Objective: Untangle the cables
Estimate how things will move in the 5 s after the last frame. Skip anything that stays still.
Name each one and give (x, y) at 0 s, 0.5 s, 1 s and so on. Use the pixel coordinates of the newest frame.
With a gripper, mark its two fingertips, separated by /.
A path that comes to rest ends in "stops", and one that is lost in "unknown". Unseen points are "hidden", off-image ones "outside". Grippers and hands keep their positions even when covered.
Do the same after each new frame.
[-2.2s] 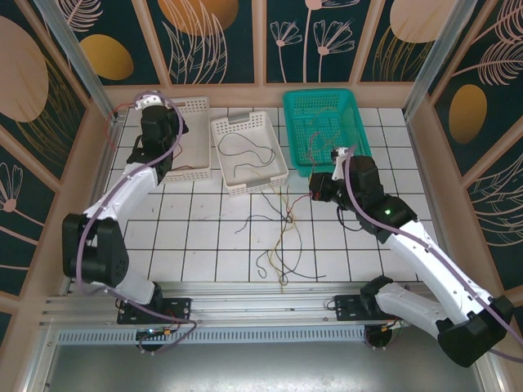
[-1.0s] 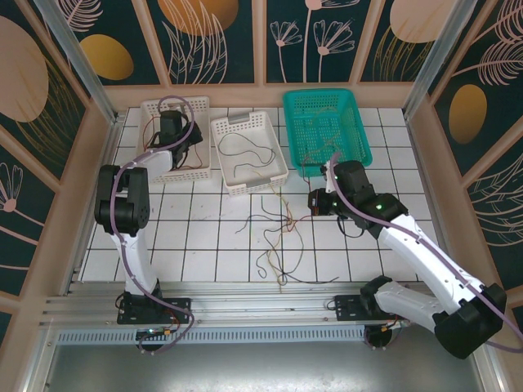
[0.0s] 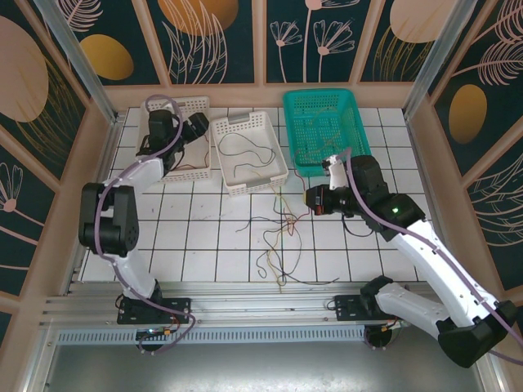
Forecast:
red cable: (299, 194) (297, 189) (296, 183) (295, 181) (294, 180) (293, 180) (302, 175) (299, 158) (263, 135) (214, 120) (194, 123)
black cable: (289, 247) (290, 246) (290, 245) (288, 240) (284, 231) (279, 222) (268, 208) (247, 200) (224, 195) (213, 196) (208, 196)
black cable: (274, 244) (273, 243) (273, 242) (271, 238) (268, 233) (265, 227) (254, 220) (244, 216) (234, 217) (220, 215) (215, 214)
yellow cable: (277, 229) (277, 228) (277, 228) (274, 224) (268, 218) (263, 212) (250, 205) (235, 197) (217, 189) (200, 184) (193, 183)
robot's left gripper: (186, 129)/(203, 119) (218, 164)/(236, 160) (255, 208)/(270, 215) (270, 229)/(284, 239) (278, 229)/(278, 229) (272, 208)/(272, 208) (255, 202)/(256, 202) (239, 190)/(239, 190) (206, 187)/(206, 187) (202, 199)/(203, 199) (200, 197)/(200, 197)
robot's right gripper: (305, 196)/(305, 196) (306, 177)/(306, 177) (302, 173)/(302, 173) (302, 171)/(302, 171) (303, 171)/(303, 171) (304, 187)/(304, 187) (313, 183)/(313, 183) (317, 164)/(317, 164) (267, 122)/(267, 122) (218, 102)/(218, 102) (205, 120)/(205, 120)

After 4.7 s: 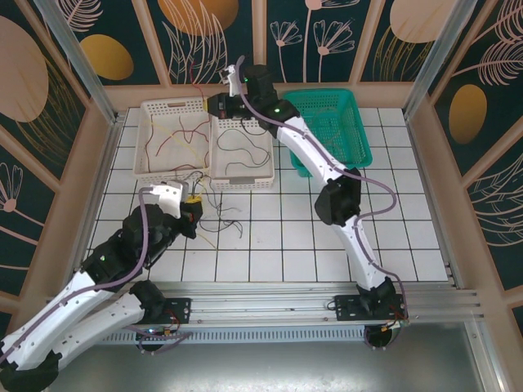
red cable: (195, 114) (194, 128) (193, 143) (193, 157) stops
black cable: (208, 196) (208, 196) (207, 196) (207, 196) (214, 198) (235, 200) (244, 200) (246, 201) stops
black cable: (215, 214) (215, 214) (216, 213) (217, 213) (221, 212) (241, 212) (251, 212) (253, 212) (255, 214) stops
yellow cable: (193, 182) (193, 183) (193, 185) (193, 186) (205, 189) (229, 197) (239, 199) (241, 201) (242, 204) stops
robot's left gripper: (200, 199)/(201, 199) (200, 197)/(200, 197) (202, 198)/(202, 198) (202, 197)/(202, 198) (209, 195)/(209, 195) (234, 194)/(234, 194) (242, 195)/(242, 195) (244, 197)/(244, 197) (247, 200)/(247, 200) stops
robot's right gripper: (205, 105)/(205, 105) (204, 132)/(204, 132) (195, 147)/(197, 147) (196, 145)/(204, 144) (228, 109)/(238, 107) (251, 171)/(259, 168) (246, 193)/(252, 190) (242, 195)/(247, 193) (243, 191)/(249, 189) (246, 187)/(254, 185) (243, 188)/(250, 186)

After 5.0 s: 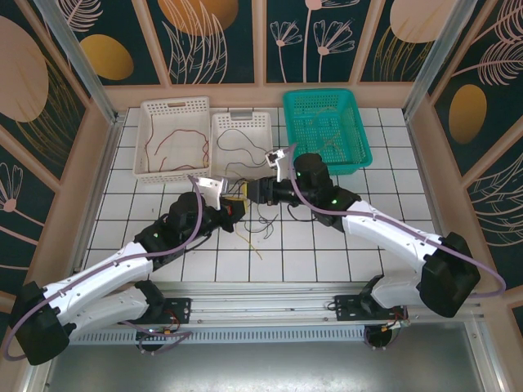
black cable: (248, 203) (247, 203) (247, 206) (251, 221) (250, 223) (250, 223) (252, 221) (253, 219) (257, 199) (263, 183) (265, 169)
black cable: (257, 216) (256, 217) (256, 221) (257, 231) (257, 232) (258, 232) (261, 232) (263, 232) (266, 216) (259, 216) (260, 216)
yellow cable: (242, 206) (241, 205) (242, 208) (246, 225) (245, 228) (243, 228) (240, 228) (240, 227) (248, 207) (241, 212) (245, 206)
robot's left gripper: (246, 201)/(246, 201) (245, 201)/(245, 201) (241, 203)/(242, 203) (242, 206)/(246, 207) (240, 222)/(248, 225) (249, 227)/(261, 231) (251, 223)/(251, 223) (251, 207)/(251, 207) (251, 174)/(251, 174) (262, 155)/(262, 155) (262, 146)/(262, 146)
robot's right gripper: (243, 188)/(249, 187) (247, 187)/(247, 187) (286, 168)/(286, 168) (262, 190)/(265, 189) (269, 208)/(274, 207) (269, 212)/(275, 211) (270, 226)/(276, 226) (259, 236)/(265, 236) (271, 212)/(278, 211) (282, 207)/(290, 206) (281, 208)/(288, 207)

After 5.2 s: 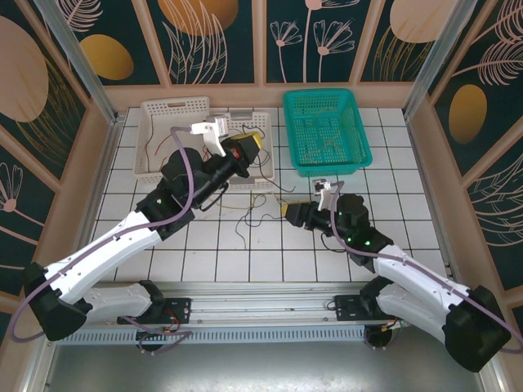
black cable: (266, 163) (248, 145) (249, 152) (248, 155) (246, 158) (245, 160) stops
black cable: (261, 215) (262, 215) (263, 215) (263, 215) (263, 215) (263, 215) (263, 215) (263, 215) (263, 215) (262, 214) (279, 215)
yellow cable: (248, 203) (247, 201) (247, 201) (247, 201) (246, 201) (244, 200) (244, 200) (244, 200) (244, 200) (245, 200) (272, 209)
robot's left gripper: (258, 135)/(258, 135) (241, 117)/(241, 117) (252, 126)/(252, 126) (252, 137)/(252, 137) (249, 151)/(257, 149) (241, 136)/(262, 134) (228, 136)/(254, 134) (221, 157)/(247, 153) (220, 198)/(245, 194) stops
robot's right gripper: (283, 206)/(291, 205) (288, 208)/(296, 206) (291, 212)/(299, 210) (291, 213)/(299, 211) (291, 214)/(299, 213) (291, 214)/(300, 213) (292, 218)/(302, 218) (292, 217)/(303, 219) (294, 205)/(300, 206) (295, 201)/(295, 201) (298, 185)/(298, 185)

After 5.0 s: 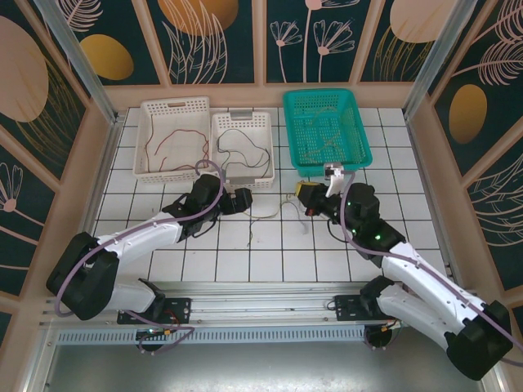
black cable: (279, 215) (276, 217) (277, 217) (277, 215) (278, 213) (282, 207) (305, 186) (330, 179) (342, 184) (348, 185) (348, 187)
yellow cable: (272, 209) (276, 212) (277, 214) (272, 218) (268, 222) (263, 220) (244, 210) (218, 210) (207, 207) (201, 199) (200, 184)
robot's left gripper: (223, 199)/(247, 195) (243, 201)/(261, 200) (251, 212)/(264, 217) (257, 223)/(273, 229) (268, 218)/(278, 223) (269, 217)/(269, 217) (244, 205)/(244, 205) (214, 199)/(214, 199) (198, 198)/(198, 198) (185, 191)/(185, 191) (178, 180)/(178, 180)
robot's right gripper: (298, 185)/(298, 185) (290, 190)/(290, 190) (289, 188)/(289, 188) (288, 187)/(288, 187) (287, 189)/(287, 189) (310, 175)/(310, 175) (370, 169)/(370, 169) (391, 172)/(391, 172) (408, 183)/(408, 183) (416, 191)/(416, 191) (413, 196)/(413, 196)

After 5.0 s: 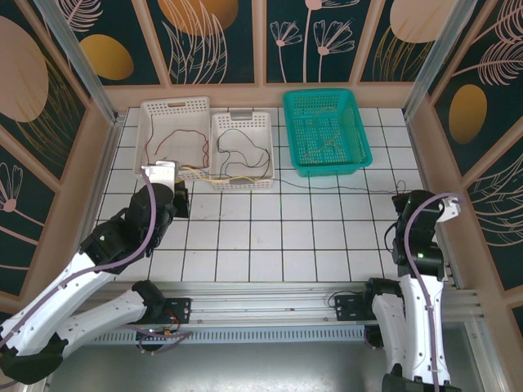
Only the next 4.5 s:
black cable: (348, 187) (338, 198) (327, 209) (322, 216) (322, 217) (323, 218) (324, 219) (324, 219) (323, 217) (322, 212)
yellow cable: (200, 184) (246, 151) (291, 119) (320, 102) (322, 110) (325, 117) (326, 123) (327, 128) (328, 131) (329, 134)
robot's left gripper: (178, 180)/(178, 180) (214, 169)/(214, 169) (263, 127)/(263, 127) (314, 88)/(314, 88) (326, 96)/(326, 96) (319, 120)/(319, 120) (317, 125)/(317, 125) (313, 131)/(318, 130) (311, 132)/(321, 130) (298, 87)/(322, 83)
robot's right gripper: (414, 196)/(414, 196) (345, 182)/(345, 182) (348, 185)/(348, 185) (355, 190)/(355, 190) (358, 196)/(358, 196) (358, 197)/(358, 197) (357, 197)/(357, 197) (357, 198)/(357, 198) (357, 198)/(357, 198) (357, 172)/(357, 172)

